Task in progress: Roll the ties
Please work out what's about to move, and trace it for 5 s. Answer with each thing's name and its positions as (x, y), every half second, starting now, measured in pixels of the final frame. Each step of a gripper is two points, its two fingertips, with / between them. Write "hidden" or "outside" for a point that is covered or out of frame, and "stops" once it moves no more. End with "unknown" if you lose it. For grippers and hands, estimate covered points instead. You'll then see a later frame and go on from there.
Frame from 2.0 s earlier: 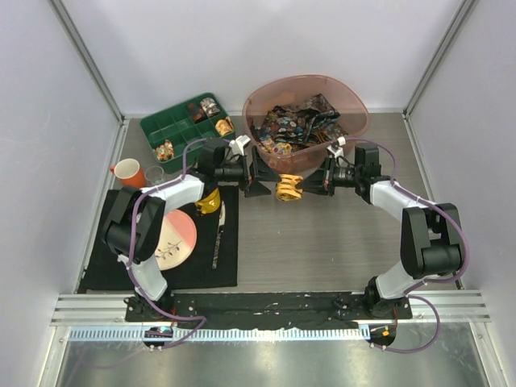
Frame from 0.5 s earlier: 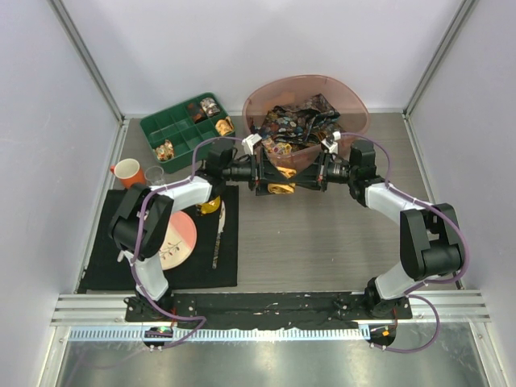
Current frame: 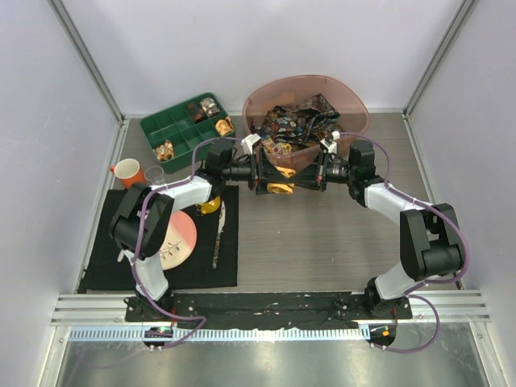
rolled yellow patterned tie: (281, 181) (281, 181) (270, 177) (208, 134) (183, 145) stops
green compartment tray: (188, 131) (188, 131) (188, 131) (188, 131) (188, 131) (188, 131) (188, 131) (188, 131) (188, 132) (184, 135) (178, 138)
robot's left gripper: (284, 189)/(289, 180) (283, 188)/(288, 181) (270, 184)/(276, 178) (209, 141)/(219, 140) (175, 144)/(185, 152) (173, 139)/(181, 149) (174, 142)/(181, 152) (175, 146)/(182, 156) (177, 149)/(184, 157) (177, 153)/(186, 160) (175, 151)/(185, 155)
robot's right gripper: (289, 182)/(289, 182) (289, 182)/(289, 182) (287, 179)/(292, 188) (290, 174)/(301, 181) (292, 180)/(305, 184) (292, 180)/(305, 184) (293, 178)/(307, 183) (294, 177)/(307, 183) (294, 178)/(308, 183) stops

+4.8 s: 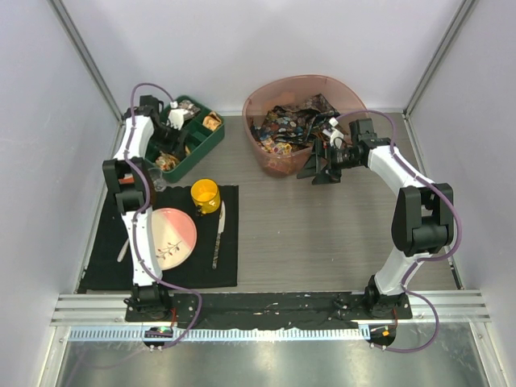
robot's left gripper: (176, 154)/(186, 159) (172, 137)/(183, 141) (172, 144)/(183, 144) (176, 154)/(186, 151) (177, 154)/(187, 152) (178, 146)/(189, 146) (176, 150)/(187, 151) (176, 152)/(187, 156) (175, 152)/(190, 159) (172, 147)/(190, 156) (168, 134)/(186, 144)

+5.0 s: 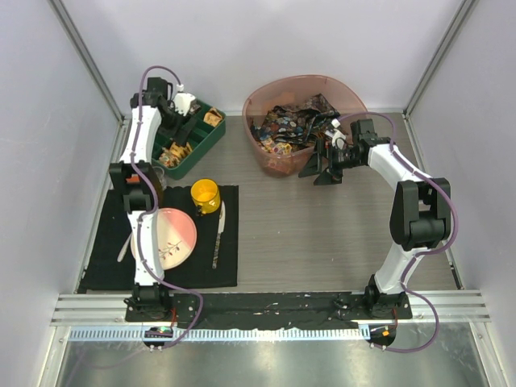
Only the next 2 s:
robot's left gripper: (168, 135)/(186, 145) (174, 133)/(185, 139) (178, 143)/(191, 148) (178, 145)/(193, 151) (157, 111)/(182, 119)

